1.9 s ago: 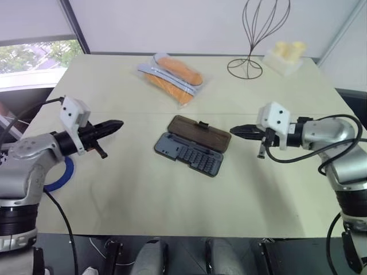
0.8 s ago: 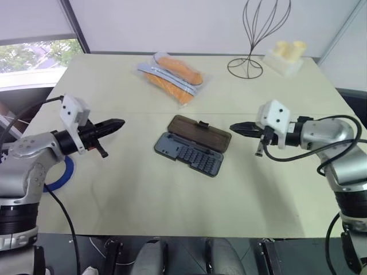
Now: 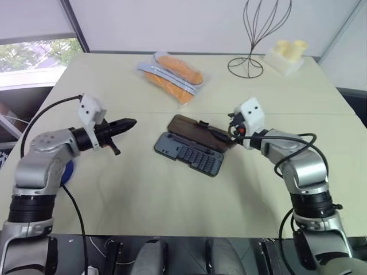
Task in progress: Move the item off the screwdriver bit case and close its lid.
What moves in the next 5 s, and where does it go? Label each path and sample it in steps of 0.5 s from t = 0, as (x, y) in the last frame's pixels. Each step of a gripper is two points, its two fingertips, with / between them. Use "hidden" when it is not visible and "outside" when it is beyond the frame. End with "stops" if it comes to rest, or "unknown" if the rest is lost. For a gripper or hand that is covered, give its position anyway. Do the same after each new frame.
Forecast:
screwdriver bit case with brown lid: (193, 146) (191, 145) (192, 150) (192, 151) (185, 152) (181, 153) (185, 156) (197, 169) (201, 169) (205, 170) (208, 170)
right gripper: (209, 129)/(228, 115) (214, 141)/(221, 127) (219, 139)/(221, 137) (220, 139)/(221, 141) (216, 148)/(218, 146) (212, 153)/(209, 136) (206, 146)/(208, 147) (208, 143)/(210, 145) (215, 149)/(217, 150) (221, 154)/(223, 156) (226, 158)/(228, 160)

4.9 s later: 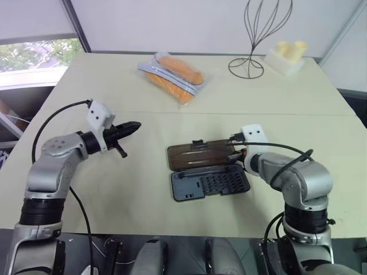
screwdriver bit case with brown lid: (208, 170) (209, 170) (210, 171) (212, 178) (212, 183) (210, 184) stops
left gripper: (141, 123)/(141, 125) (142, 124)/(142, 126) (143, 125)/(143, 127) (143, 125)/(143, 127) (143, 125)/(143, 127) (143, 125)/(143, 127) (156, 136)/(156, 137) (180, 165)/(180, 167) (186, 190)/(186, 192) (186, 197)/(185, 199) (186, 200)/(186, 201)
right gripper: (225, 158)/(227, 159) (229, 159)/(231, 161) (233, 161)/(235, 163) (237, 166)/(239, 168) (236, 168)/(238, 170) (233, 174)/(233, 169) (225, 160)/(232, 145) (211, 134)/(232, 114) (206, 138)/(225, 120) (210, 137)/(227, 118) (215, 142)/(227, 121)

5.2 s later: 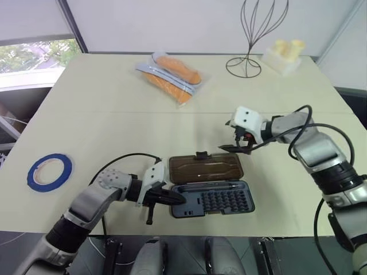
screwdriver bit case with brown lid: (210, 185) (210, 185) (209, 185) (201, 178) (199, 176) (196, 175) (194, 175) (194, 175) (194, 175) (197, 175) (199, 175)
left gripper: (186, 200)/(185, 202) (187, 200)/(186, 202) (187, 200)/(186, 202) (187, 201)/(186, 203) (187, 200)/(186, 202) (184, 183)/(184, 184) (183, 150)/(183, 151) (157, 114)/(157, 116) (161, 148)/(161, 150) (164, 150)/(164, 151) (167, 150)/(167, 152)
right gripper: (218, 147)/(225, 124) (215, 150)/(221, 133) (209, 154)/(217, 143) (210, 154)/(215, 152) (208, 152)/(212, 150) (206, 147)/(206, 144) (204, 144)/(204, 142) (204, 144)/(203, 142) (204, 144)/(203, 142) (209, 145)/(210, 130) (220, 136)/(225, 111)

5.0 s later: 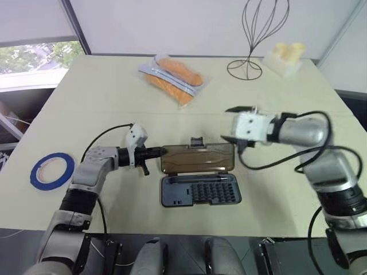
screwdriver bit case with brown lid: (199, 175) (200, 180) (201, 190) (201, 190) (204, 191) (203, 191) (202, 191) (202, 189) (200, 185) (197, 176) (194, 167)
left gripper: (167, 150)/(167, 152) (175, 159)/(175, 161) (178, 178)/(178, 179) (184, 183)/(183, 184) (188, 179)/(188, 181) (195, 172)/(195, 174) (202, 169)/(201, 170) (202, 172)/(201, 173) (196, 165)/(195, 166) (181, 144)/(181, 145) (166, 123)/(166, 124)
right gripper: (220, 136)/(225, 111) (241, 104)/(257, 78) (237, 110)/(252, 87) (228, 165)/(236, 144) (220, 175)/(220, 168) (209, 198)/(209, 194) (201, 210)/(201, 208) (199, 209)/(200, 207) (201, 204)/(201, 201) (206, 190)/(207, 187) (212, 176)/(212, 173)

